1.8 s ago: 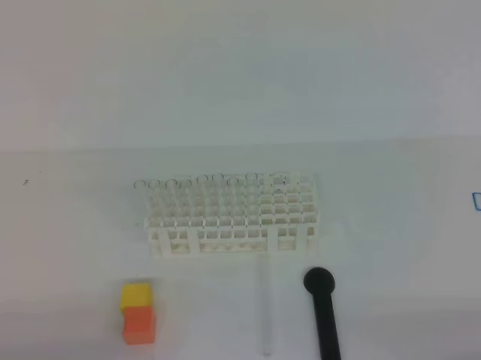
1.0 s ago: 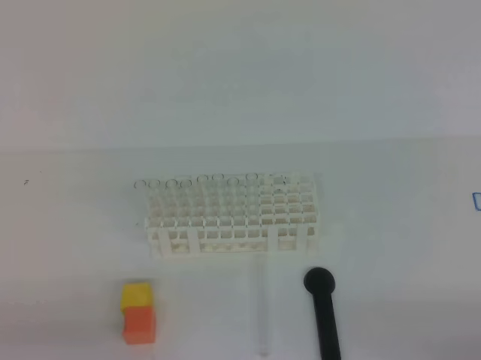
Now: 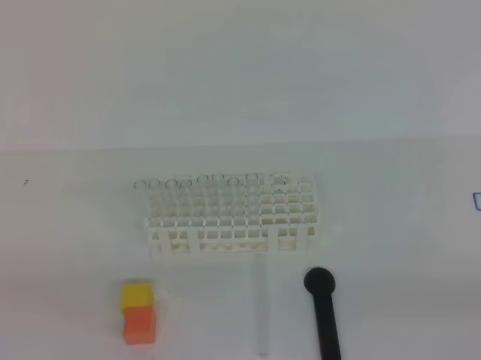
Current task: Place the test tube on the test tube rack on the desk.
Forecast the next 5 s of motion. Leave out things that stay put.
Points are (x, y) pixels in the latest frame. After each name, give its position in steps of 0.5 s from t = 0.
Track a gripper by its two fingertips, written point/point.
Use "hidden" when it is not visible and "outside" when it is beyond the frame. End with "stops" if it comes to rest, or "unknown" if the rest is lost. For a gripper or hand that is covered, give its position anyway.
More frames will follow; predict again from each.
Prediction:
clear glass test tube: (262, 304) (262, 304) (262, 304) (262, 304) (262, 304) hidden hidden hidden (270, 210) (294, 156) (310, 151)
left gripper: outside outside (80, 241)/(85, 254) (216, 296)/(218, 310) (252, 315)/(295, 319) (240, 323)/(295, 324) (238, 328)/(287, 329) (254, 330)/(266, 331) (255, 257)/(268, 259) (272, 215)/(290, 227) (291, 215)/(310, 230)

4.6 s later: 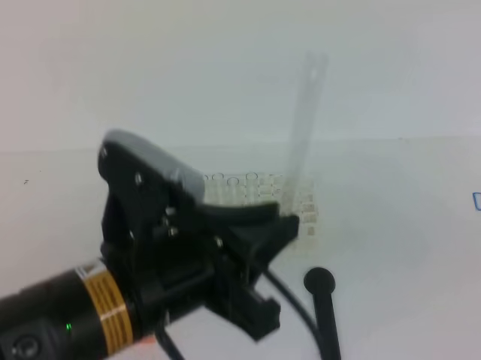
clear glass test tube: (301, 142) (312, 153) (324, 163) (330, 168) (332, 170) (334, 171) (335, 163) (337, 127) (342, 85) (358, 59) (359, 56)
left gripper: (276, 209)/(295, 223) (294, 217)/(313, 231) (313, 224)/(331, 239) (322, 228)/(340, 243) (323, 228)/(341, 244) (323, 229)/(341, 245) (318, 228)/(338, 246) (289, 223)/(317, 247) (250, 223)/(279, 248) (137, 279)/(148, 293) (108, 313)/(117, 324)
right gripper: outside outside outside (342, 132)/(359, 97) (329, 133)/(343, 105) (322, 133)/(334, 111) (325, 123)/(336, 106) (329, 83)/(342, 63) (337, 34)/(351, 16) (351, 6)/(364, 0) (351, 4)/(364, 0)

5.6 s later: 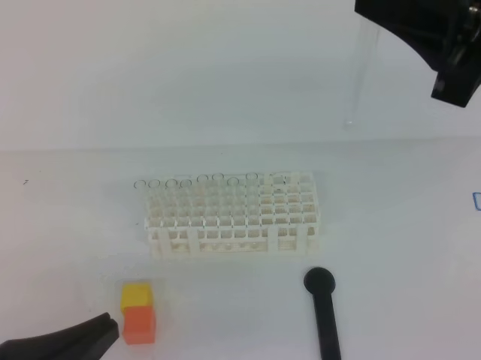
clear glass test tube: (365, 43) (390, 33) (333, 75) (270, 117) (267, 112) (269, 127) (266, 156) (265, 163) (264, 171) (264, 176) (265, 178)
right gripper: (357, 0)/(370, 0) (383, 0)/(396, 0) (320, 41)/(335, 37) (252, 82)/(269, 74) (249, 77)/(267, 68) (253, 91)/(273, 84) (250, 128)/(269, 123) (250, 137)/(269, 132) (250, 146)/(268, 141) (251, 153)/(269, 148) (253, 155)/(270, 150)

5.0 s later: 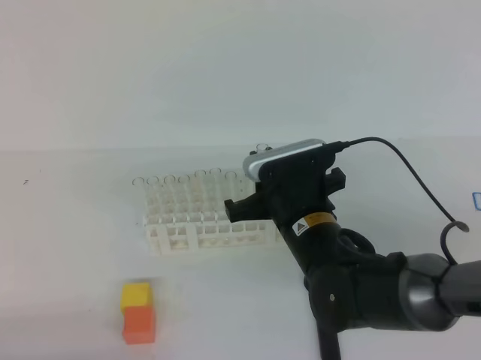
right gripper: (253, 155)/(270, 150) (251, 155)/(269, 150) (250, 155)/(267, 150) (250, 154)/(268, 150) (251, 156)/(268, 151) (250, 157)/(267, 153) (252, 156)/(269, 153) (252, 156)/(269, 152) (254, 151)/(272, 146) (260, 144)/(277, 140) (265, 151)/(282, 148)

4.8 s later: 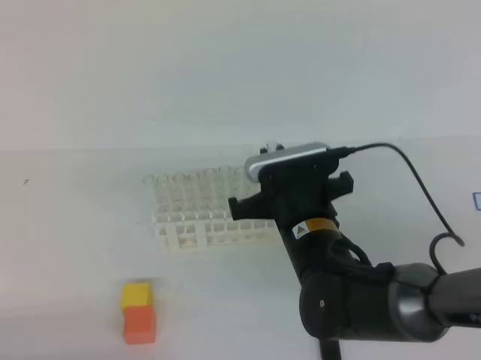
clear glass test tube: (273, 175) (276, 176) (278, 178) (277, 185) (276, 187) hidden hidden (269, 188) stops
right gripper: (263, 150)/(280, 147) (267, 152)/(284, 149) (270, 155)/(287, 153) (269, 164)/(286, 161) (268, 167)/(285, 165) (259, 164)/(288, 160) outside outside outside outside outside

